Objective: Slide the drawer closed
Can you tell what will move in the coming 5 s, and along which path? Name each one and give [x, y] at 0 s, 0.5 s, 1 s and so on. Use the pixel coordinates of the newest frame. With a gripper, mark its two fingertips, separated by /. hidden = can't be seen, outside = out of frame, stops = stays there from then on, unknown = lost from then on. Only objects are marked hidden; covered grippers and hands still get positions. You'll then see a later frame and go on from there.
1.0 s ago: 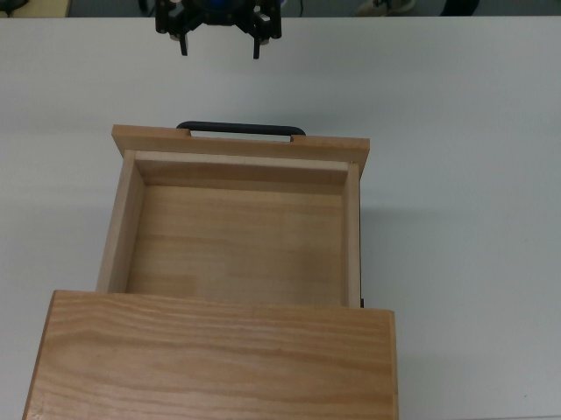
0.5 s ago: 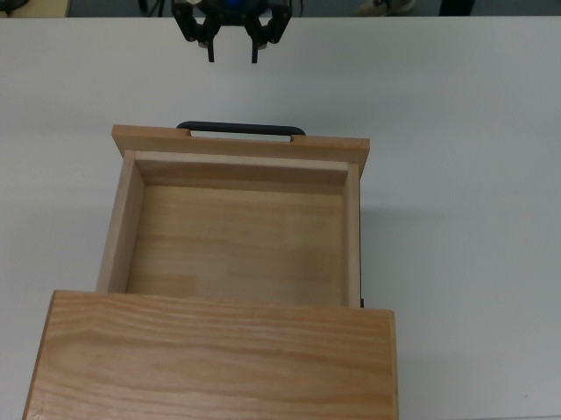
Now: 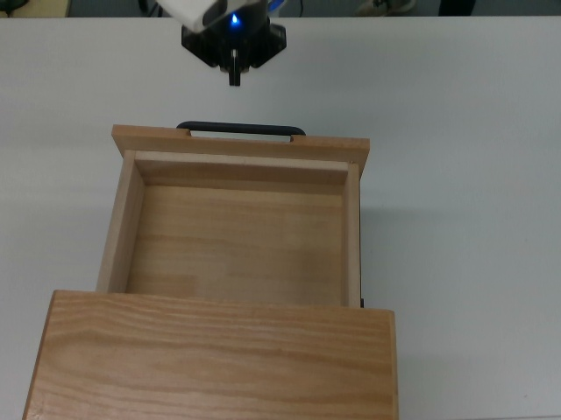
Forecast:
wooden drawer with black handle: [238, 229] [238, 229] [234, 272] [228, 327] [224, 378] [222, 393] stops
gripper: [233, 81]/[237, 81] [239, 134]/[239, 134] [230, 181]/[230, 181] [229, 241]/[230, 241] [211, 282]/[212, 282] [211, 304]/[211, 304] [211, 282]/[212, 282] [209, 183]/[209, 183] [190, 100]/[217, 101] [167, 85]/[229, 87] [162, 27]/[230, 30]

